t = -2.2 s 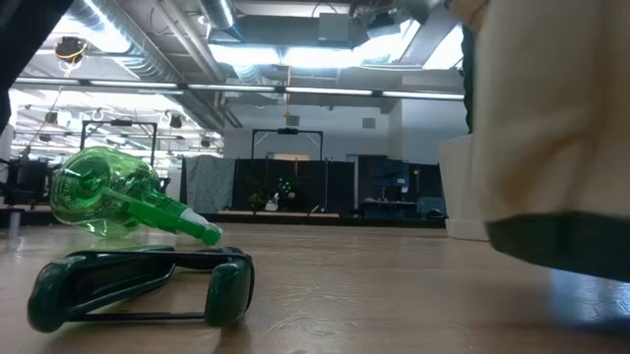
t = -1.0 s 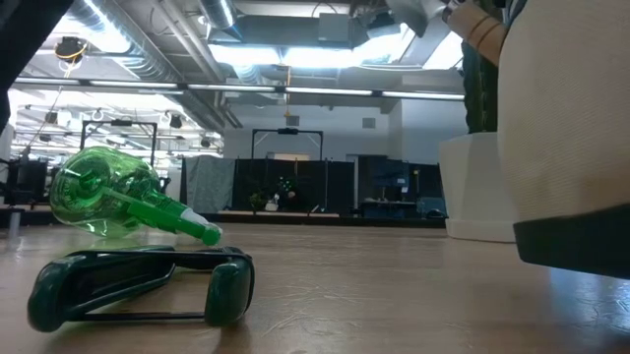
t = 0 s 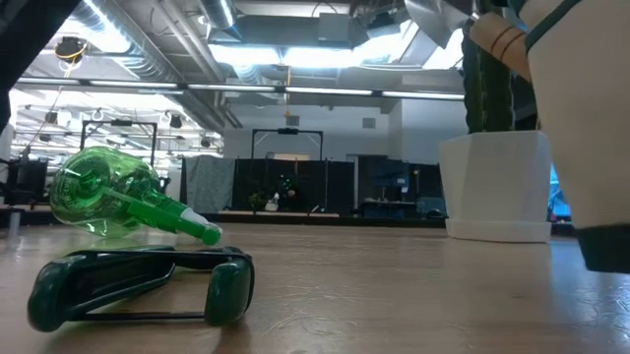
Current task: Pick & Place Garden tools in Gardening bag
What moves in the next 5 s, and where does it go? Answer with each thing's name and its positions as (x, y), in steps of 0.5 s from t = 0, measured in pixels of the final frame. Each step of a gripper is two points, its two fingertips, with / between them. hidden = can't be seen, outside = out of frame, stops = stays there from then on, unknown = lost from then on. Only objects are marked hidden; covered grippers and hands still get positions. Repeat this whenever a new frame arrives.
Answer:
beige canvas gardening bag with green trim: (591, 123) (593, 121) (581, 131) (551, 155) (524, 155) (522, 155) (526, 149) (520, 137) (512, 151) (510, 157) (510, 157)
metal trowel with wooden handle: (474, 27) (475, 24) (467, 25) (451, 28) (411, 37) (406, 41) (416, 13) hidden (386, 28) stops
robot's left gripper: outside outside outside outside outside (402, 21)/outside outside outside outside outside outside
robot's right gripper: (472, 10)/(472, 11) (467, 8)/(467, 8) (472, 8)/(472, 9) (471, 15)/(471, 15) (452, 31)/(452, 31) (464, 34)/(464, 34) (475, 16)/(475, 16) outside outside outside/(460, 10) outside

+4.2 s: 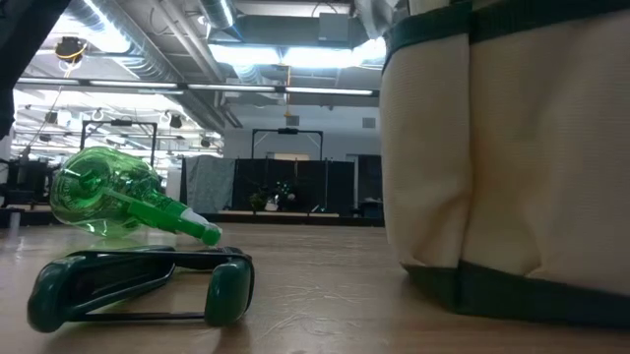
robot's left gripper: outside outside outside outside outside (336, 6)/(336, 5) (294, 54)/(294, 53) (283, 106)/(283, 106) (280, 131)/(280, 131) (261, 92)/(260, 91) outside
robot's right gripper: outside outside outside outside outside outside outside/(475, 32) (516, 10)/(502, 57) (478, 15)/(477, 58) (497, 1)/(487, 48) outside/(519, 38)

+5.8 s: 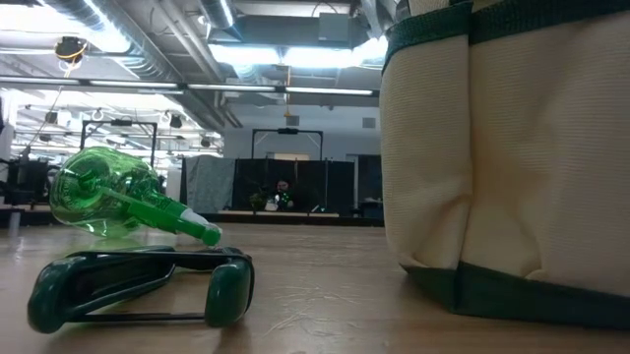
robot's left gripper: outside outside outside outside (282, 42)/(282, 42) (289, 40)/(289, 40) (291, 41)/(291, 41) outside outside outside outside
robot's right gripper: outside/(465, 18) outside outside outside outside outside outside outside outside outside outside

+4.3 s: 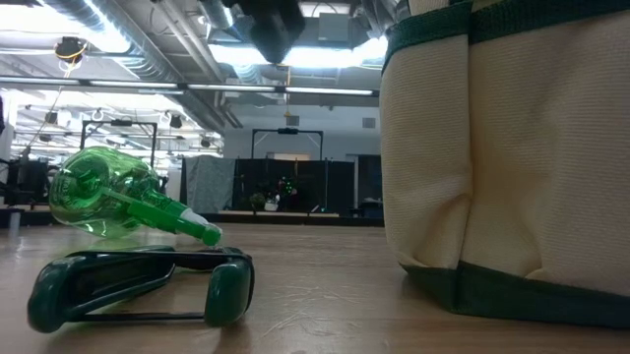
metal trowel with wooden handle: (386, 28) (386, 28) (386, 28) (388, 26) (396, 18) (396, 17) (400, 14) stops
robot's left gripper: outside outside (342, 10)/(342, 9) (365, 13)/(365, 13) (376, 4)/(376, 4) (377, 9)/(376, 8) outside outside (394, 14)/(394, 14) stops

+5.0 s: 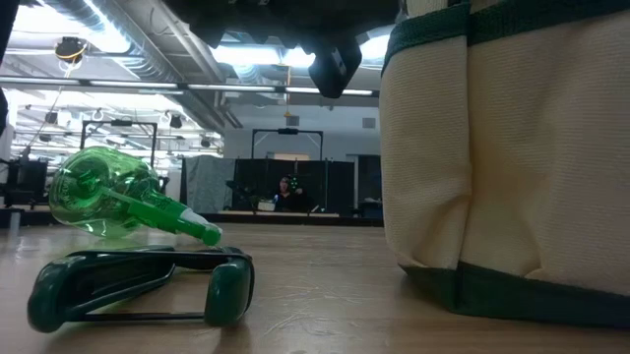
robot's left gripper: (396, 12)/(396, 12) (395, 14)/(395, 13) (394, 15)/(394, 14) (393, 12)/(393, 12) outside (379, 10)/(379, 10) (379, 10)/(379, 9) (378, 7)/(378, 7) (377, 5)/(377, 5) outside (297, 16)/(297, 16)

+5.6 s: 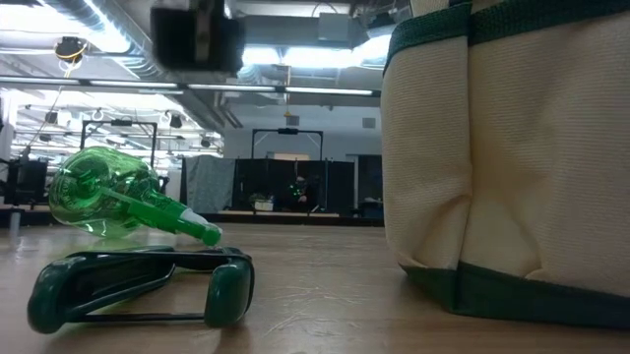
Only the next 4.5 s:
dark green pruning shears: (144, 283) (144, 283) (144, 283) (144, 283) (144, 283) (144, 283) (144, 283) (144, 283) (144, 283) (116, 245)
robot's left gripper: outside outside outside outside (228, 52)/(228, 52) (137, 145)/(145, 137) (172, 183)/(225, 153) (128, 248)/(181, 231) (126, 277)/(176, 269) (122, 286)/(128, 286)

